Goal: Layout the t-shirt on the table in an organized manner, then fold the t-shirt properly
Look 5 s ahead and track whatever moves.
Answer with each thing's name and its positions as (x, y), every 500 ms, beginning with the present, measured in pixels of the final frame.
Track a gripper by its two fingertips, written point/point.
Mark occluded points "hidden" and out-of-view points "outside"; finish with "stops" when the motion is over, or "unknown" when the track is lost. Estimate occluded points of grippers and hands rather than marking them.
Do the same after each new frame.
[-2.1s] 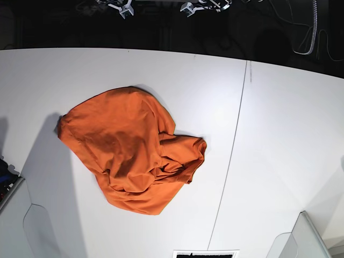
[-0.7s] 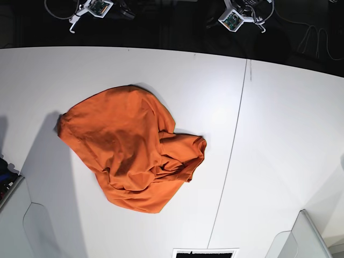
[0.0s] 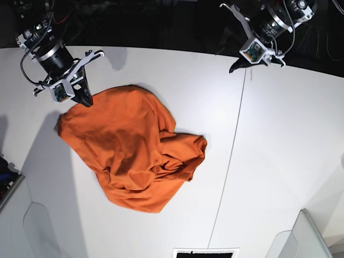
orange t-shirt: (133, 147) (133, 147) (133, 147) (138, 149) (145, 156) (136, 162) (104, 153) (103, 153) (103, 153) (100, 152) (99, 146)
robot's left gripper: (225, 70)/(209, 54) (240, 146)/(223, 136) (206, 180)/(191, 172) (194, 171)/(193, 171) (249, 183)/(248, 182) (275, 214)/(271, 211) (268, 193)/(256, 186) (181, 150)/(171, 133) (135, 137)/(125, 120) (152, 138)/(152, 137) (195, 146)/(195, 145)
robot's right gripper: (89, 108)/(89, 108) (51, 141)/(36, 137) (60, 128)/(42, 122) (72, 138)/(61, 134) (39, 150)/(39, 150) (9, 179)/(8, 179) (36, 169)/(24, 164) (62, 144)/(49, 139) (58, 130)/(47, 126) (57, 116)/(56, 115) (35, 114)/(35, 113)

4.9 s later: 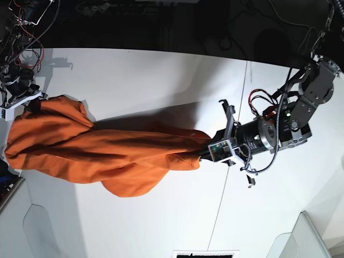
orange t-shirt: (98, 147) (104, 139) (110, 135) (111, 134) (111, 134) (112, 132) (119, 136) (138, 149) (151, 153) (158, 152) (158, 152)
robot's left gripper: (193, 150)/(193, 149) (186, 117)/(182, 95) (194, 156)/(181, 134) (190, 130)/(178, 111) (185, 119)/(172, 97) (178, 106)/(167, 86) (162, 97)/(162, 96) (214, 188)/(213, 188) (241, 188)/(240, 187) (236, 161)/(236, 160) (237, 162)/(236, 161)
robot's right gripper: (35, 114)/(35, 114) (38, 116)/(29, 112) (34, 133)/(26, 129) (28, 166)/(17, 166) (45, 167)/(32, 173) (53, 165)/(50, 167) (53, 177)/(53, 177) (49, 200)/(49, 200) (50, 188)/(50, 188) (80, 156)/(68, 162) (75, 145)/(71, 148)

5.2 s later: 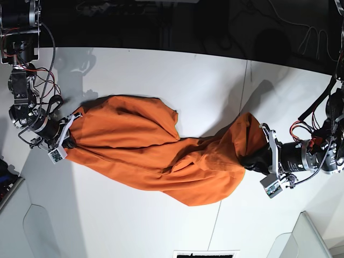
orange t-shirt: (158, 152) (162, 165) (173, 181) (183, 162) (185, 142) (185, 140) (186, 140) (170, 142) (154, 142) (147, 141) (145, 141)
robot's left gripper: (239, 163)/(238, 162) (259, 208)/(258, 208) (292, 254)/(291, 254) (255, 135)/(255, 134) (259, 98)/(255, 87) (276, 148)/(269, 138) (251, 137)/(241, 126) (246, 105)/(246, 105) (260, 102)/(259, 102) (252, 123)/(245, 113) (257, 95)/(250, 87)
robot's right gripper: (72, 148)/(72, 148) (58, 195)/(58, 195) (52, 237)/(52, 237) (73, 157)/(73, 157) (78, 115)/(63, 122) (44, 178)/(28, 178) (105, 162)/(97, 163) (82, 175)/(81, 175) (49, 177)/(48, 177) (35, 175)/(26, 173) (8, 143)/outside

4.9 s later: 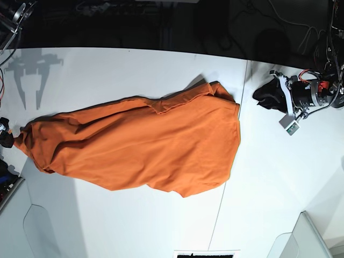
robot's left gripper: (258, 105)/(251, 97) (238, 86)/(227, 77) (225, 98)/(212, 84) (207, 101)/(196, 85) (189, 77)/(188, 76) (213, 74)/(213, 74) (247, 101)/(247, 100) (248, 93)/(248, 92) (214, 87)/(204, 71) (207, 93)/(197, 78) (218, 103)/(207, 93)
robot's right gripper: (10, 151)/(2, 147) (18, 117)/(10, 113) (18, 119)/(10, 114) (20, 114)/(12, 110) (23, 119)/(16, 115) (58, 137)/(49, 133) (65, 143)/(64, 143) (49, 136)/(37, 133) (20, 138)/(9, 133) (28, 151)/(18, 144) (47, 134)/(46, 134)

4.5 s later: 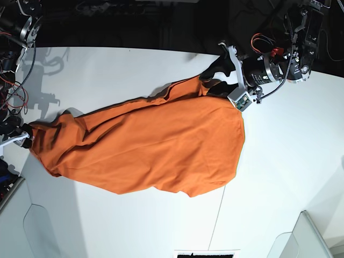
orange t-shirt: (152, 140) (151, 141) (154, 140) (159, 139) (160, 139) (166, 136) (173, 131) (178, 130) (180, 131) (178, 129) (176, 127)
robot's left gripper: (207, 93)/(197, 78) (218, 103)/(207, 93) (237, 118)/(227, 108) (241, 116)/(231, 105) (225, 97)/(223, 95) (251, 89)/(251, 88) (262, 91)/(261, 90) (276, 117)/(275, 116) (256, 145)/(255, 144) (234, 148)/(230, 144) (213, 107)/(209, 103)
robot's right gripper: (28, 151)/(18, 144) (47, 134)/(46, 134) (25, 128)/(15, 123) (69, 152)/(65, 152) (72, 148)/(71, 148) (50, 141)/(49, 141) (46, 151)/(46, 151) (82, 139)/(81, 139) (105, 131)/(105, 131) (128, 180)/(128, 180) (148, 158)/(148, 159)

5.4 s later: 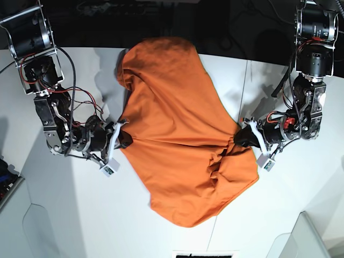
orange t-shirt: (180, 134) (172, 129) (171, 127) (173, 127) (173, 123) (171, 117) (170, 118) (170, 118) (171, 119) (168, 118) (166, 121)
robot's left gripper: (239, 142)/(234, 139) (224, 166)/(220, 163) (217, 174)/(213, 171) (210, 130)/(206, 127) (219, 141)/(215, 138) (214, 154)/(210, 152) (220, 178)/(212, 173) (193, 185)/(178, 177) (181, 165)/(181, 165) (206, 183)/(205, 182) (210, 190)/(205, 186)
robot's right gripper: (129, 147)/(129, 147) (116, 133)/(115, 133) (118, 207)/(118, 207) (172, 165)/(172, 165) (156, 145)/(156, 145) (135, 130)/(134, 130) (67, 151)/(59, 150) (66, 123)/(59, 121) (81, 128)/(80, 128) (41, 143)/(40, 143) (66, 124)/(55, 121)

